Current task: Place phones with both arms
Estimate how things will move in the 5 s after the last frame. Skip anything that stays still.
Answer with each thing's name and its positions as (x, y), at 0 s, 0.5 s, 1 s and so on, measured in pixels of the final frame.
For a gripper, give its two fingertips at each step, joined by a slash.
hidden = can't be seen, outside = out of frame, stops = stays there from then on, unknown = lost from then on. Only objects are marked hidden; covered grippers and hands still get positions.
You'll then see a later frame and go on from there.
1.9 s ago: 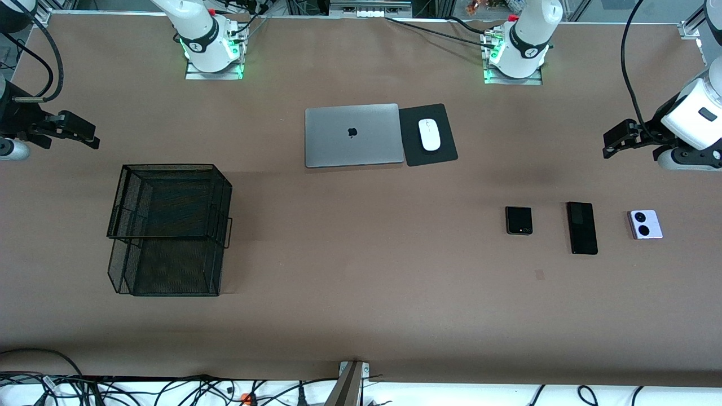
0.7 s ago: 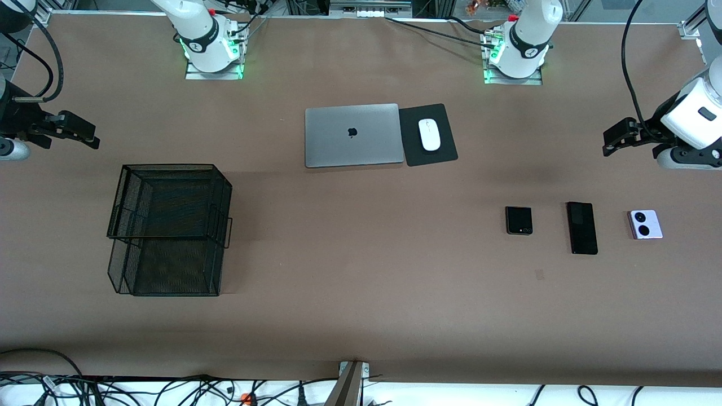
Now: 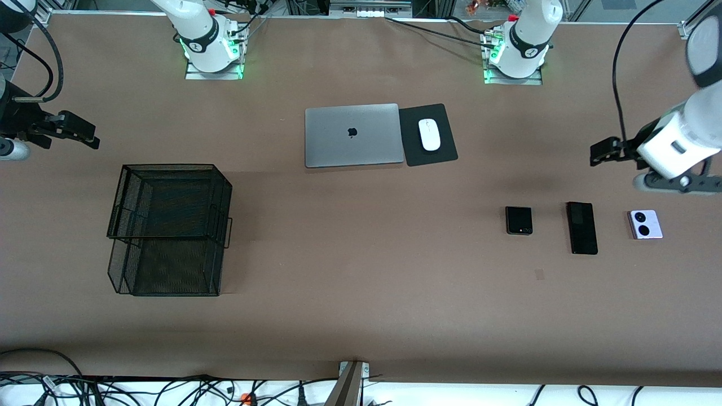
robot's left gripper: (592, 162)/(635, 164) (565, 198)/(603, 202) (536, 226)/(569, 229) (510, 219)/(539, 222) (506, 218)/(534, 220) (501, 218)/(529, 220) (503, 219)/(526, 221) (509, 225)/(534, 227) (472, 221)/(500, 224) (369, 204)/(396, 205) (353, 210)/(377, 211)

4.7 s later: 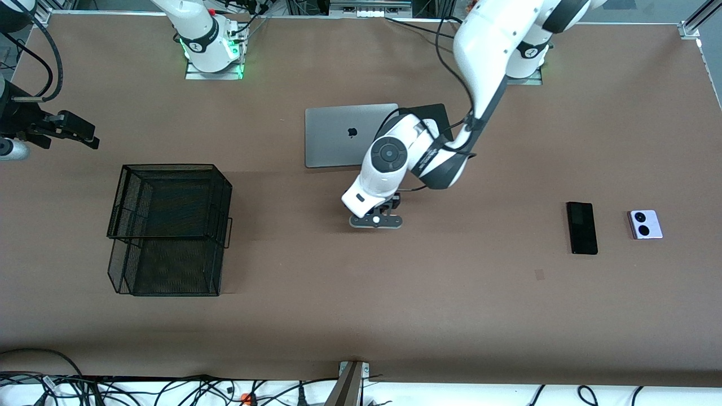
robot's left gripper: (354, 208)/(379, 208) (353, 211)/(378, 212) (352, 209)/(379, 210) (363, 216)/(394, 215) (447, 214)/(485, 215) (527, 207)/(568, 204) (565, 221)/(603, 219) (563, 238)/(597, 239) (568, 234)/(599, 235) (566, 230)/(596, 230) (567, 231)/(593, 231)
robot's right gripper: (51, 145)/(95, 145) (51, 145)/(95, 145) (51, 145)/(95, 145) (52, 147)/(96, 148) (112, 167)/(154, 166) (249, 162)/(287, 166) (343, 151)/(378, 156) (355, 181)/(386, 185) (344, 209)/(374, 214) (346, 215)/(376, 219) (352, 214)/(380, 217)

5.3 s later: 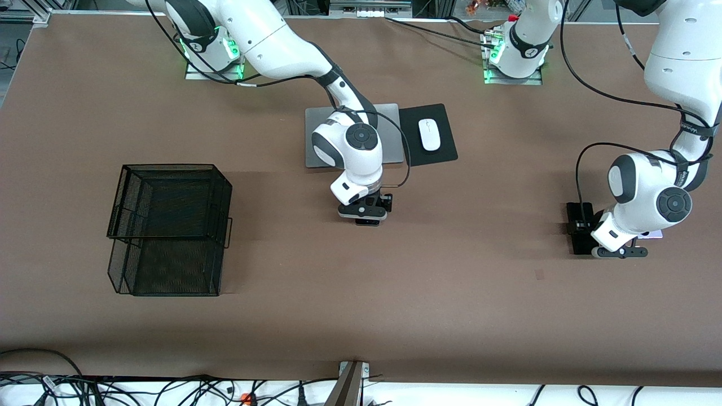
small square black phone: (367, 211) (367, 212) (347, 209) (269, 208) (179, 200) (145, 197) (146, 200) stops
long black phone: (582, 228) (584, 223) (566, 216) (510, 207) (420, 210) (373, 206) (362, 201) stops
robot's left gripper: (569, 231)/(593, 231) (568, 226)/(593, 226) (557, 217)/(584, 218) (499, 208)/(526, 210) (403, 213)/(428, 214) (360, 210)/(383, 208) (344, 201)/(367, 199) (349, 209)/(378, 204) (409, 213)/(442, 205) (500, 216)/(536, 206) (580, 220)/(620, 216)
robot's right gripper: (355, 214)/(380, 216) (356, 215)/(379, 217) (339, 210)/(366, 214) (254, 209)/(285, 212) (163, 198)/(195, 198) (123, 199)/(153, 196) (129, 203)/(156, 201) (126, 204)/(159, 203) (107, 202)/(144, 199) (137, 195)/(176, 192) (260, 190)/(296, 188)

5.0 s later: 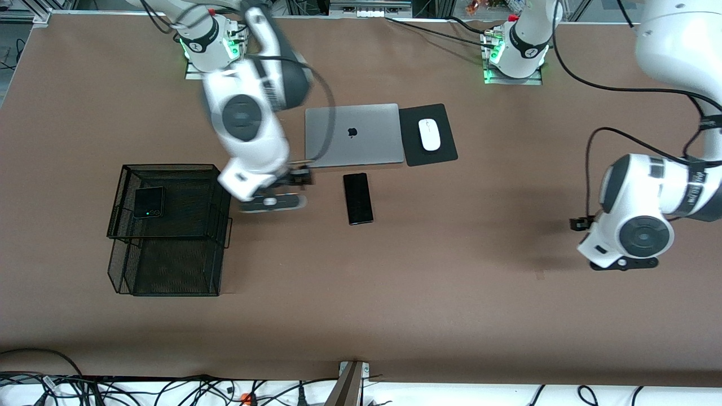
long black phone: (358, 198) (358, 198) (358, 198) (358, 198) (358, 198) (358, 198) (351, 200) (343, 201) (297, 199) (208, 197) (175, 198)
lilac flip phone: hidden (645, 224) (645, 224) (645, 224) (644, 224) (642, 223) (620, 218) (595, 213) (538, 205) hidden hidden
robot's left gripper: (583, 220)/(622, 217) (644, 226)/(683, 226) (639, 230)/(672, 231) (630, 227)/(662, 229) (627, 225)/(657, 226) (627, 225)/(652, 227) (620, 206)/(645, 209) (586, 203)/(613, 204) (524, 206)/(554, 213) (410, 205)/(438, 210) (347, 205)/(372, 206)
robot's right gripper: (265, 190)/(301, 188) (333, 191)/(365, 186) (348, 193)/(377, 186) (340, 203)/(368, 196) (340, 203)/(368, 197) (344, 201)/(372, 195) (346, 202)/(369, 197) (345, 203)/(370, 199) (287, 195)/(316, 194) (173, 194)/(204, 196) (162, 195)/(190, 196)

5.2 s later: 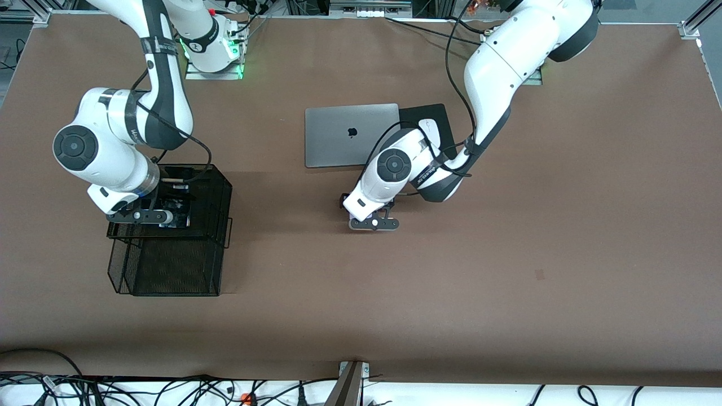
robot's left gripper: (347, 208)/(372, 208) (343, 209)/(372, 210) (416, 227)/(452, 225) (508, 204)/(550, 207) (597, 179)/(647, 180) (604, 159)/(652, 161) (603, 158)/(650, 160) (609, 153)/(658, 155) stops
robot's right gripper: (163, 196)/(191, 197) (171, 197)/(198, 199) (167, 199)/(200, 201) (157, 199)/(194, 199) (196, 189)/(233, 193) (300, 193)/(334, 198) (342, 201)/(374, 206) (347, 214)/(377, 215) (345, 215)/(374, 216) stops

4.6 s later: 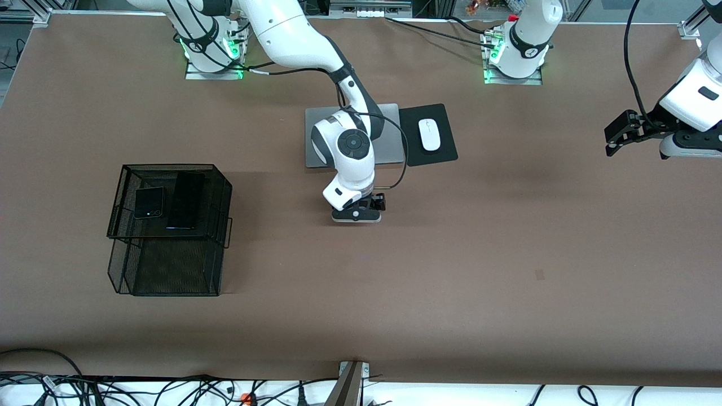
lilac flip phone: (360, 206) (360, 206) (353, 206) (303, 203) (211, 222) (147, 246) (155, 265) (164, 270) stops
robot's right gripper: (344, 214)/(373, 215) (346, 215)/(371, 216) (345, 211)/(371, 212) (293, 203)/(324, 206) (180, 234)/(213, 234) (118, 257)/(151, 255) (140, 275)/(169, 274) (148, 276)/(180, 277) (141, 273)/(175, 273) (103, 226)/(140, 225) (80, 181)/(120, 181)

